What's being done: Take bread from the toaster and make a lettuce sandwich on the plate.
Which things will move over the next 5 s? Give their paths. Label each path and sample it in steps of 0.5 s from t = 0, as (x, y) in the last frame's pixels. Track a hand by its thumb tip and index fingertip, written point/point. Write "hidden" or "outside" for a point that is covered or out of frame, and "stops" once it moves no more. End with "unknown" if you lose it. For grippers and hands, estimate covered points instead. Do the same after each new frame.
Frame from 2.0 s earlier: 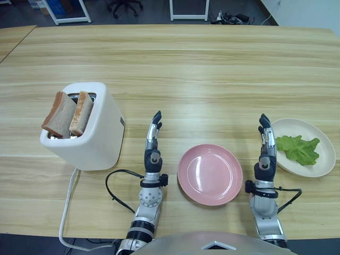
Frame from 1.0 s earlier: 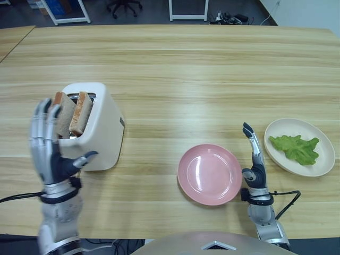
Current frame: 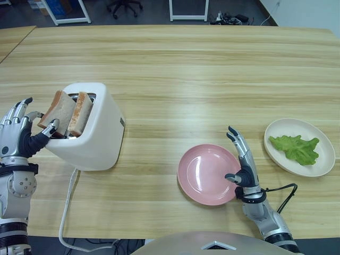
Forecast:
slice of bread: (58, 114) (58, 108) (114, 130) (170, 151) (202, 166) (198, 172) (194, 178) stops
green lettuce leaf: (296, 148) (296, 148) (296, 148) (296, 148) (297, 148) (298, 149) (299, 149) (273, 139) (196, 174) (195, 178) (195, 178)
pink plate: (210, 175) (208, 173) (208, 173) (207, 173) (205, 174) (199, 177) (194, 180) stops
left robot hand: (57, 120)/(43, 115) (50, 106)/(41, 100) (106, 123)/(101, 117) (162, 140)/(160, 134) (194, 154)/(195, 142) (190, 163)/(191, 138) (187, 172)/(187, 133) (171, 167)/(166, 125) (165, 161)/(158, 118) (149, 153)/(135, 109) (92, 140)/(52, 99)
right robot hand: (225, 176)/(227, 133) (223, 176)/(225, 134) (252, 165)/(264, 125) (281, 155)/(304, 115) (300, 150)/(326, 115) (305, 153)/(321, 129) (309, 156)/(316, 143) (287, 143)/(291, 133) (209, 174)/(207, 160) (205, 189)/(201, 156) (212, 175)/(214, 137)

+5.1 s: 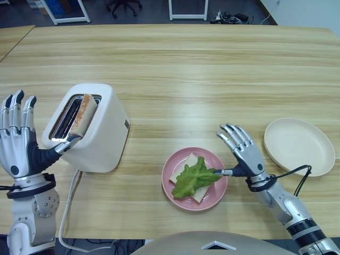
slice of bread: (84, 117) (83, 117) (81, 116) (78, 115) (77, 115) (80, 117) (75, 115) (85, 115) (164, 150) (186, 164) (194, 174)
left robot hand: (80, 137)/(35, 97) (86, 130)/(55, 99) (88, 124)/(71, 101) (78, 122)/(70, 101) (77, 124)/(62, 109) (83, 135)/(56, 106) (71, 125)/(56, 117) (73, 112)/(61, 104) (149, 138)/(145, 129) (175, 149)/(173, 140) (186, 157)/(186, 149)
right robot hand: (214, 172)/(217, 133) (218, 171)/(224, 132) (222, 171)/(230, 131) (222, 172)/(230, 133) (222, 173)/(231, 134) (222, 173)/(231, 135) (221, 175)/(230, 137) (223, 177)/(232, 138) (233, 178)/(244, 130) (227, 191)/(230, 141) (218, 205)/(212, 153)

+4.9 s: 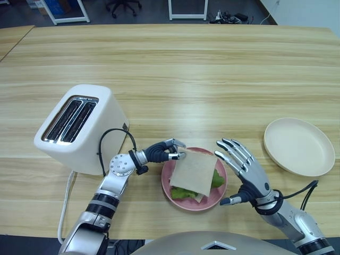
slice of bread: (194, 178) (194, 175) (193, 167) (194, 159) (198, 153) (198, 151) (198, 151) (195, 125) stops
slice of bread: (193, 172) (196, 176) (198, 167) (200, 158) (202, 151) (201, 147) (201, 147) (198, 121) stops
green lettuce leaf: (196, 181) (197, 180) (200, 171) (201, 163) (203, 156) (203, 154) (203, 154) (200, 125) stops
pink plate: (194, 179) (194, 176) (194, 168) (195, 162) (198, 156) (197, 154) (197, 154) (195, 126) stops
left robot hand: (185, 155)/(185, 147) (188, 159)/(188, 151) (190, 154)/(189, 146) (188, 155)/(186, 141) (182, 152)/(181, 101) (168, 198)/(172, 190) (183, 185)/(184, 177) (190, 156)/(191, 147) (177, 159)/(178, 134) (164, 161)/(166, 120) (157, 163)/(159, 112)
right robot hand: (220, 203)/(215, 152) (213, 212)/(201, 162) (208, 224)/(189, 181) (203, 205)/(190, 167) (202, 193)/(193, 159) (231, 157)/(229, 150) (215, 190)/(215, 182) (201, 153)/(200, 145) (214, 160)/(215, 138) (227, 166)/(230, 131) (234, 170)/(239, 126)

